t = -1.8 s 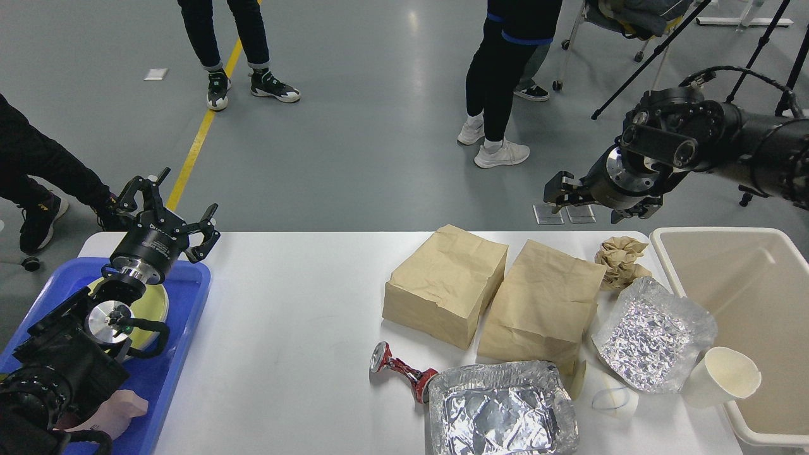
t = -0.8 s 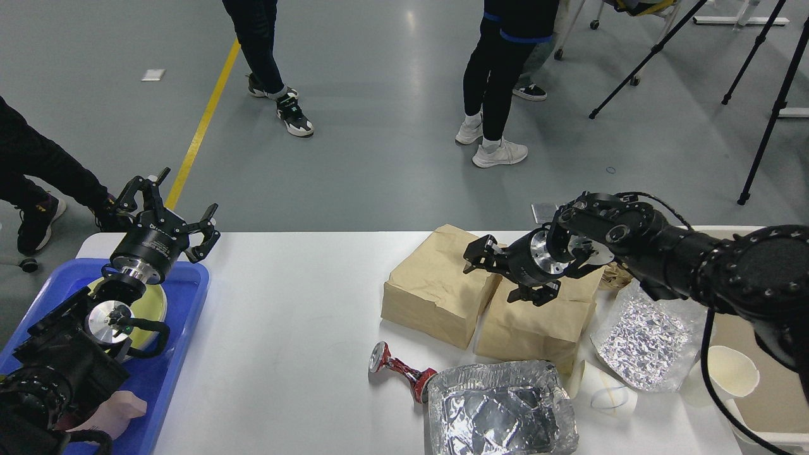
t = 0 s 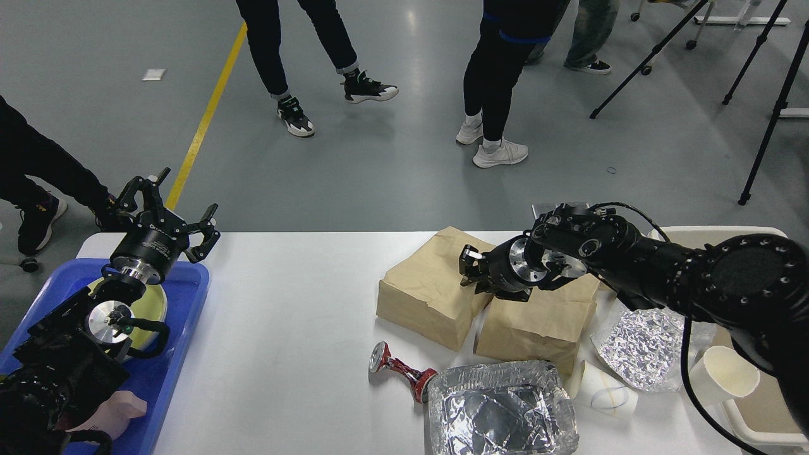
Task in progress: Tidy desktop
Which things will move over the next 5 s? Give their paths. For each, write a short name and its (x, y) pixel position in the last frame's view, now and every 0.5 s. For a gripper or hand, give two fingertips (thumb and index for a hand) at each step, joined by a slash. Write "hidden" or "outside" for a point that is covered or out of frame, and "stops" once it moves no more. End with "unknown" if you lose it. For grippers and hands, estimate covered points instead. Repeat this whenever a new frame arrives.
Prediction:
boxy brown paper bag: (439, 287) (436, 230) (535, 126) (682, 188) (756, 292) (768, 363) (774, 404) stops
flat brown paper bag: (540, 307) (540, 307) (540, 307) (540, 307) (540, 307) (540, 307) (540, 307) (540, 307) (540, 307) (540, 307) (522, 296)
robot's right gripper: (470, 285)/(470, 285) (465, 218)/(465, 218) (552, 69)/(552, 69) (737, 185)/(737, 185) (797, 273)/outside (759, 250)/(798, 293) (659, 174)/(716, 198) (620, 176)/(683, 195) (571, 274)/(619, 298) (564, 300)/(581, 310) (553, 298)/(553, 298)

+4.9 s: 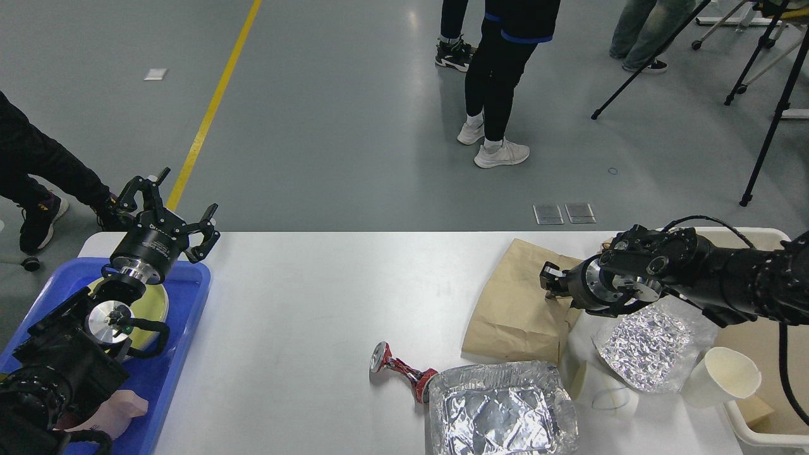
flat brown paper bag: (526, 305) (501, 245) (563, 130) (711, 198) (748, 321) (743, 378) stops
robot's right gripper: (556, 299)/(556, 299) (534, 237)/(534, 237) (605, 96)/(605, 96) (782, 215)/(782, 215) (807, 275)/outside (758, 227)/outside (608, 187)/(665, 205) (581, 220)/(643, 235) (625, 296)/(678, 318) (601, 307)/(651, 327) (607, 313)/(646, 328)

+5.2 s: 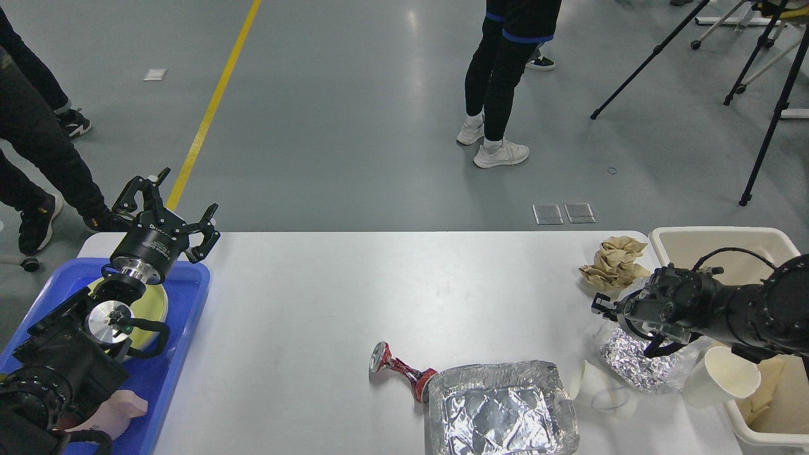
crinkled foil sheet: (652, 336) (653, 341) (651, 339) (645, 337) (660, 300) (669, 202) (685, 135) (778, 233) (781, 316) (710, 329) (710, 329)
robot's right gripper: (613, 315)/(638, 326) (610, 322)/(626, 328) (607, 325)/(611, 327) (602, 322)/(606, 324) (634, 275)/(634, 275) (652, 169)/(652, 169) (675, 84)/(675, 84) (779, 182)/(779, 182) (774, 237)/outside (724, 214)/(773, 247) (614, 200)/(678, 217)

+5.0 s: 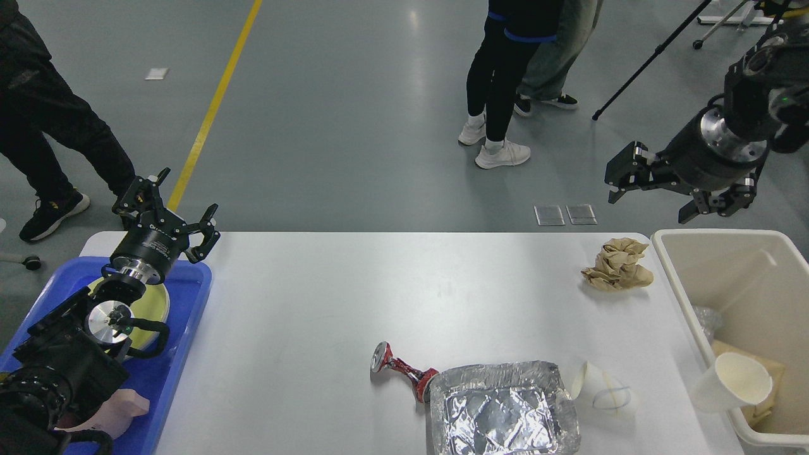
white paper cup with line pattern: (605, 392) (605, 392) (605, 392) (605, 392) (606, 392) (608, 397) (615, 409) (612, 418) stops
robot's right gripper: (614, 200)/(679, 217) (591, 254)/(657, 268) (570, 340)/(627, 357) (566, 355)/(621, 366) (582, 369)/(612, 375) (591, 372)/(608, 373) (601, 373)/(606, 373) (584, 366)/(621, 369) (578, 253)/(637, 266) (617, 207)/(685, 226) (669, 269)/(731, 295)

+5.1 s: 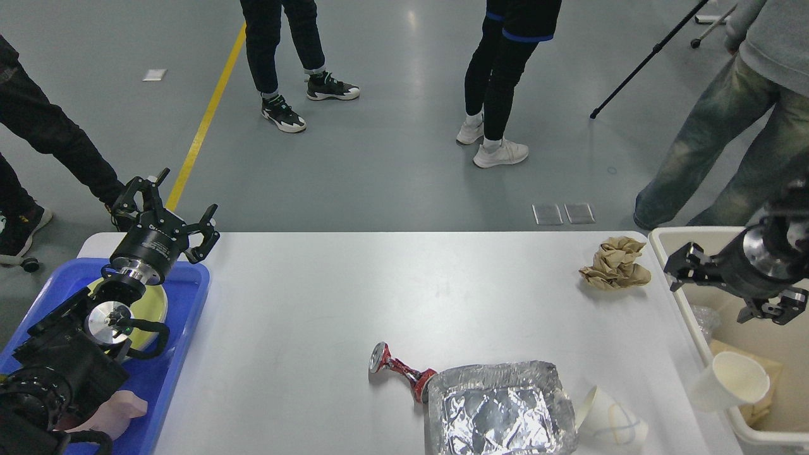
plain white paper cup: (729, 382) (729, 382) (729, 383) (728, 384) (725, 324) (721, 259) (727, 172) (765, 186) (806, 225) (803, 269) hidden
crumpled brown paper ball: (617, 263) (617, 263) (617, 263) (617, 263) (617, 263) (617, 263) (617, 263) (622, 284) (628, 309) (603, 327) (588, 327)
red snack wrapper: hidden hidden hidden hidden hidden hidden hidden hidden (162, 33) (178, 31) (142, 40)
hand on the left: outside outside outside outside outside (38, 0)/(61, 3) (18, 86)/(21, 98) (71, 73)/(73, 96) (142, 24)/(153, 63) (159, 20)/(169, 60) (130, 30)/(136, 69)
hand on the right: outside outside outside outside outside (119, 6)/(128, 13) (238, 83)/(248, 89) (412, 186)/(423, 194) (583, 290)/(596, 300) (487, 268)/(502, 271) (329, 195)/(338, 194)
robot's right gripper: (676, 283)/(738, 310) (686, 328)/(746, 359) (697, 358)/(740, 382) (719, 371)/(720, 371) (714, 349)/(714, 349) (705, 262)/(705, 262) (715, 146)/(715, 146) (791, 115)/(791, 115) outside (794, 232)/outside (775, 244)/outside

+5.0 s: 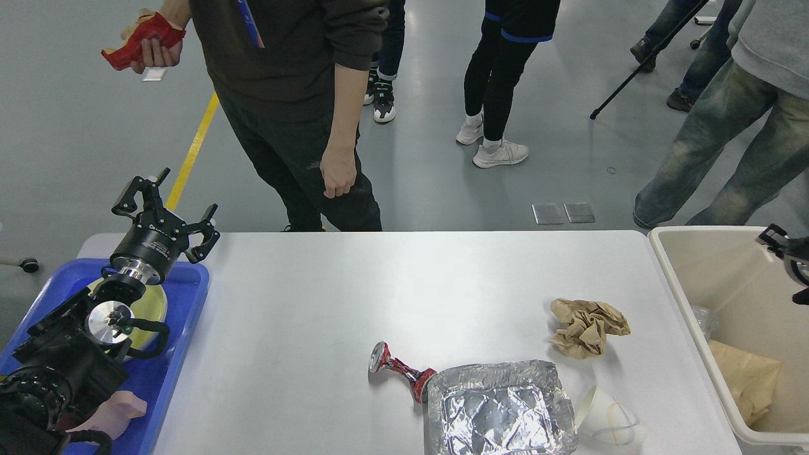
crumpled brown paper ball: (588, 327) (588, 327) (588, 327) (588, 327) (587, 329) (587, 330) (587, 327) (602, 236) (670, 107) (777, 195) hidden
robot's right gripper: (775, 244)/outside (680, 159)/(739, 181) (610, 172)/(678, 187) (593, 272)/(650, 294) (582, 310)/(632, 335) (573, 314)/(616, 340) (596, 335)/(596, 335) (607, 253)/(607, 253) (682, 96)/(682, 96) (790, 219)/outside (762, 276)/outside

